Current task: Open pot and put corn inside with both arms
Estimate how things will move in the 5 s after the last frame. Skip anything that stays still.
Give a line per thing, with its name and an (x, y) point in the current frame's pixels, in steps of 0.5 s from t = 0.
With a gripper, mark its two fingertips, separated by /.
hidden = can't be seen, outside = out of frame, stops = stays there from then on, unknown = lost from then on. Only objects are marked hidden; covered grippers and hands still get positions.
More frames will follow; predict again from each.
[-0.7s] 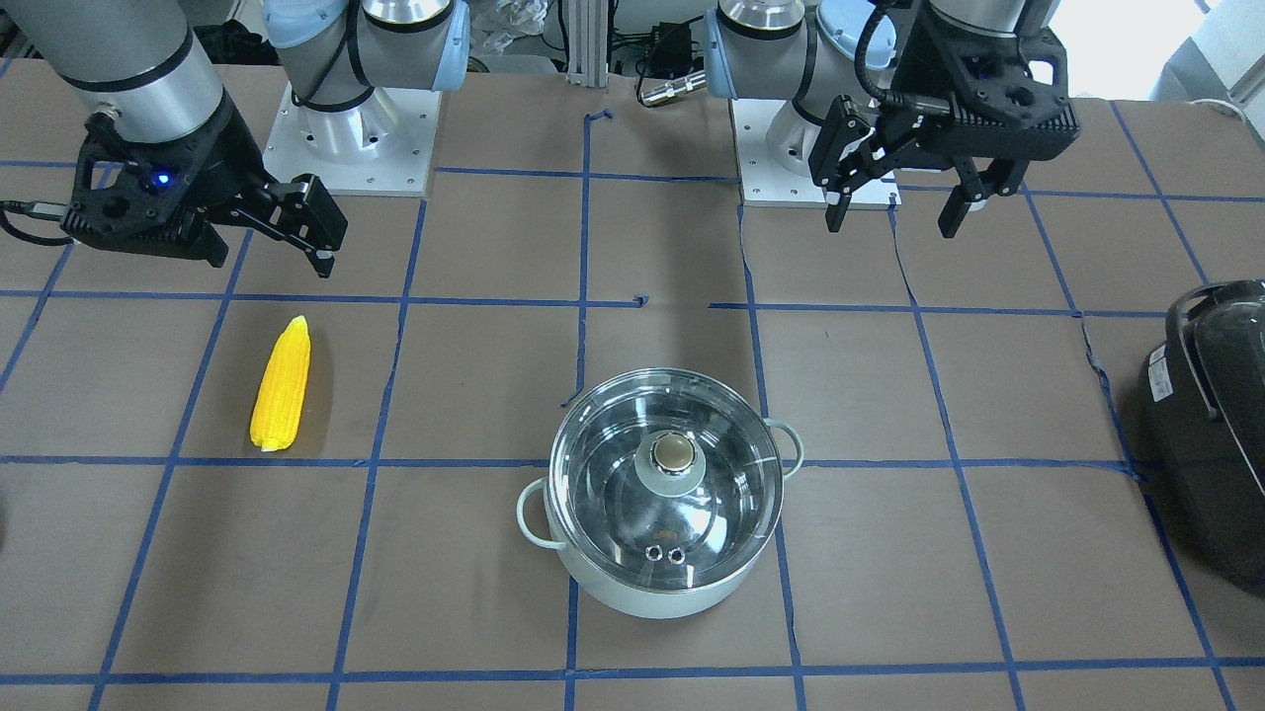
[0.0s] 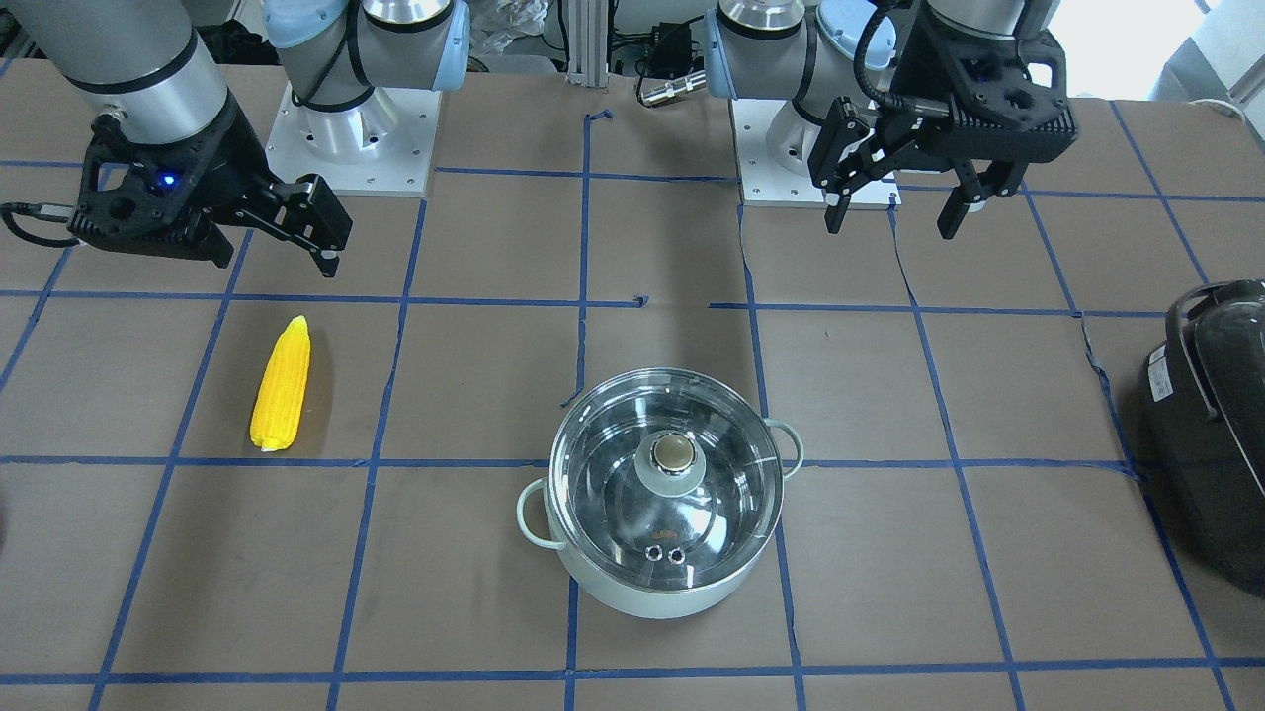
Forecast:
robot's left gripper: (937, 234)/(834, 229) (937, 235)/(834, 230) (936, 231)/(834, 226) (931, 231)/(830, 224) (926, 231)/(826, 224) (930, 245)/(828, 238) (851, 344)/(749, 341) (747, 452)/(653, 451) (720, 473)/(632, 471) (705, 471)/(623, 469) (693, 468)/(631, 465)
robot's right gripper: (331, 270)/(234, 261) (331, 271)/(235, 261) (333, 271)/(237, 262) (334, 272)/(237, 262) (334, 272)/(238, 263) (325, 279)/(229, 269) (298, 318)/(208, 305) (275, 345)/(192, 333) (278, 367)/(202, 356) (305, 384)/(235, 374) (321, 384)/(253, 375)

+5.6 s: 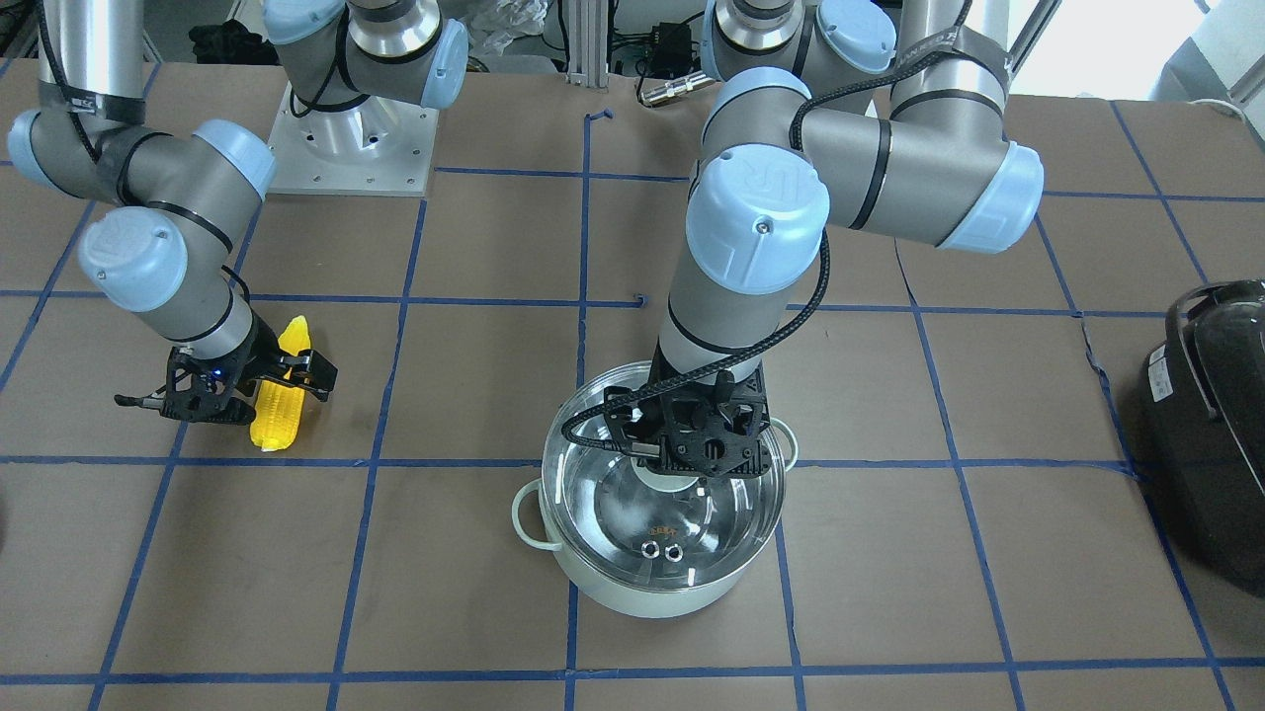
yellow corn cob: (281, 385) (299, 390) (318, 394) (337, 399) (498, 448) (592, 471) (658, 485) (658, 490) stops
glass pot lid: (664, 472) (774, 461) (884, 450) (994, 439) (991, 457) (983, 462) (978, 464) (972, 465) stops
robot's left gripper: (689, 460)/(642, 458) (813, 435)/(762, 436) (969, 433)/(925, 435) (1030, 433)/(993, 433) (1019, 451)/(984, 453) (1009, 457)/(974, 459) (1004, 457)/(969, 458) (998, 455)/(963, 456) (997, 453)/(961, 454) (1022, 447)/(952, 451) (945, 375)/(855, 376)
robot's right gripper: (323, 394)/(255, 388) (315, 403)/(263, 400) (290, 415)/(255, 412) (346, 424)/(310, 418) (514, 459)/(478, 452) (639, 499)/(605, 493) (677, 496)/(644, 492) (695, 495)/(633, 488) (696, 478)/(608, 468) (526, 439)/(428, 429) (366, 348)/(271, 336)

